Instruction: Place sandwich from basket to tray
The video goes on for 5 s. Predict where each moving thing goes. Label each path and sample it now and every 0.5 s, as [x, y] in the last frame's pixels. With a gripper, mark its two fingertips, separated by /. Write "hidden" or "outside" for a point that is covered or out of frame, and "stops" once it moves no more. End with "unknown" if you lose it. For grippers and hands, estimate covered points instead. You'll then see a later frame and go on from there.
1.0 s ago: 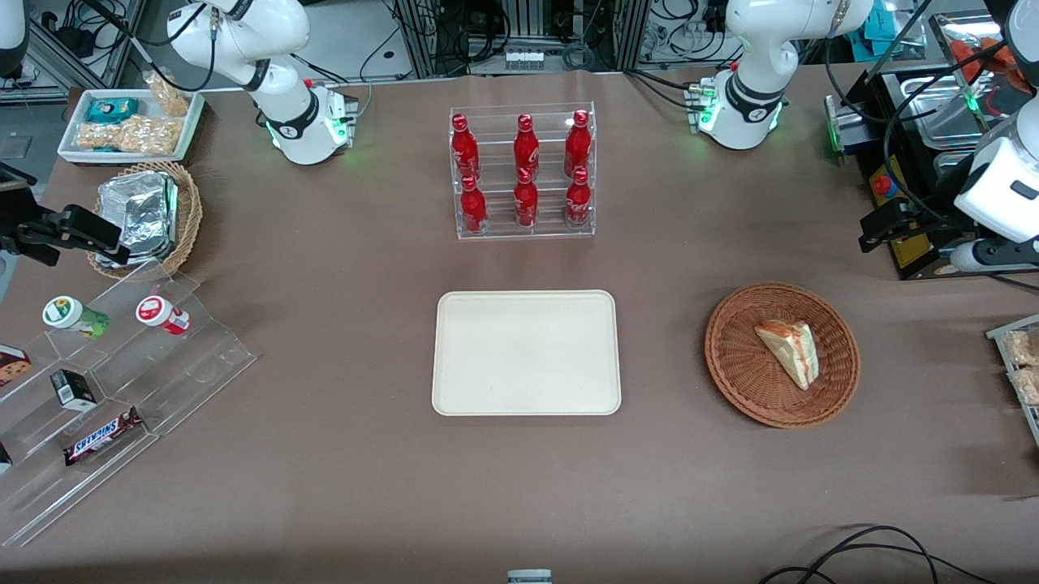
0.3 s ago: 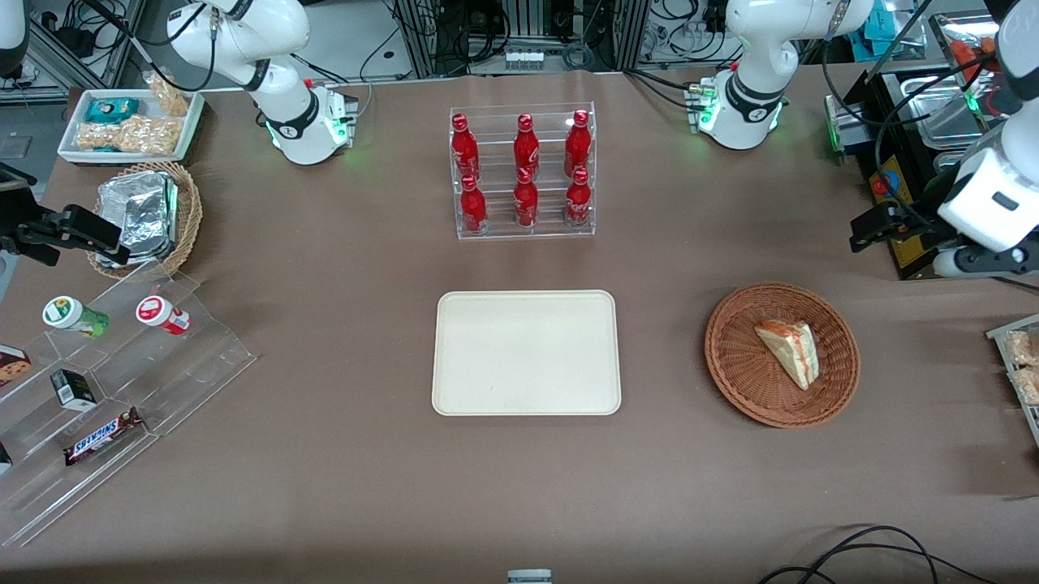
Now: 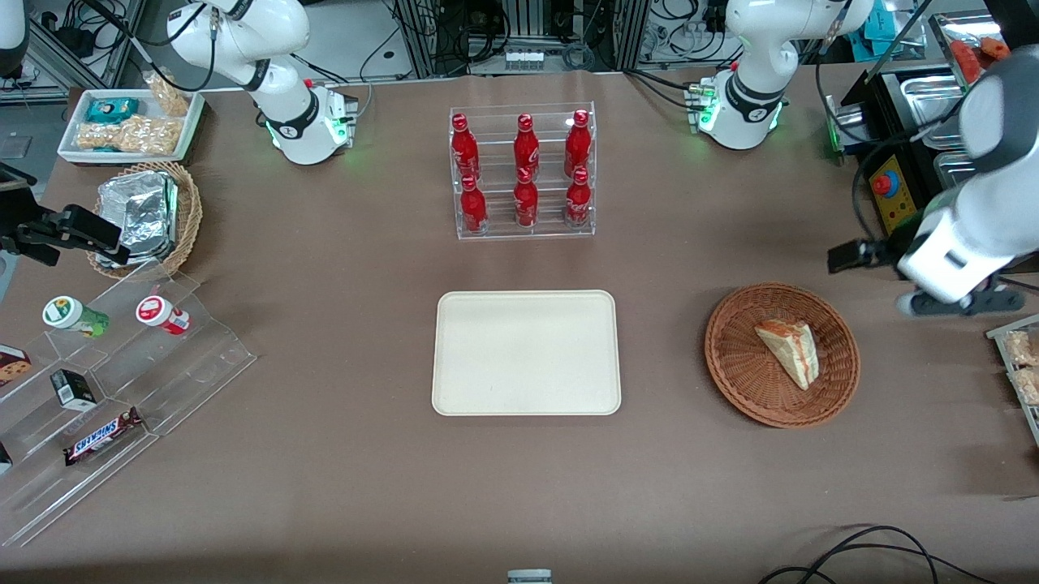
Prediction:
triangular sandwich: [789, 350] [789, 350] [789, 350] [790, 347] [744, 347] [650, 349] [547, 350] [531, 359] stops
gripper: [833, 266]/[892, 263] [801, 324]/[847, 311] [792, 348]/[819, 314] [786, 344]/[799, 326] [758, 332]/[766, 325] [624, 341]/[631, 339] [540, 327]/[547, 326] [530, 337]/[537, 336] [518, 334]/[551, 325] [632, 329]/[680, 305] [748, 306]/[801, 290]

